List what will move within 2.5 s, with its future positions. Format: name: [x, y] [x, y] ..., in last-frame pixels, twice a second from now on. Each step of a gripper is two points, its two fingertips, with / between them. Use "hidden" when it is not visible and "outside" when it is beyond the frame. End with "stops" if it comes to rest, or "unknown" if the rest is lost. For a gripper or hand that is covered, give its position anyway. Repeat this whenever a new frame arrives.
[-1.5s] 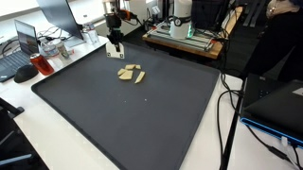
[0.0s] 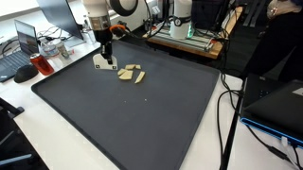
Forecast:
white scraper with black markers: [105, 62] [109, 61] [113, 59] [118, 57] [122, 47] [126, 37]
gripper: [111, 63]/[111, 64] [115, 62]/[115, 62] [119, 58]/[119, 59] [124, 58]/[124, 59] [133, 56]/[133, 56] [133, 42]/[134, 42]

